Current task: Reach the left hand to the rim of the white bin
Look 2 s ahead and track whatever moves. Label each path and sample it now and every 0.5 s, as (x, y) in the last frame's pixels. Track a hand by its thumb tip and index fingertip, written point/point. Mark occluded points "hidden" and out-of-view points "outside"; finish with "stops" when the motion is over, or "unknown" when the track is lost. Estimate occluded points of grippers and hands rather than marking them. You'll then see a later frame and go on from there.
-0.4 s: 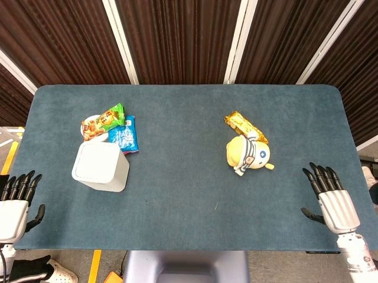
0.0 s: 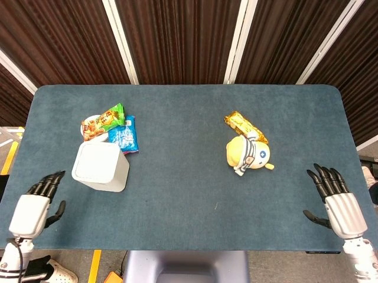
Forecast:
left robot hand: (64, 202)/(64, 172) (94, 196)/(101, 167) (94, 199)/(101, 170) (92, 196)/(98, 167) (69, 212)/(72, 181)
right robot hand: (304, 211)/(308, 170) (308, 216)/(313, 173) (311, 216)/(318, 173) stops

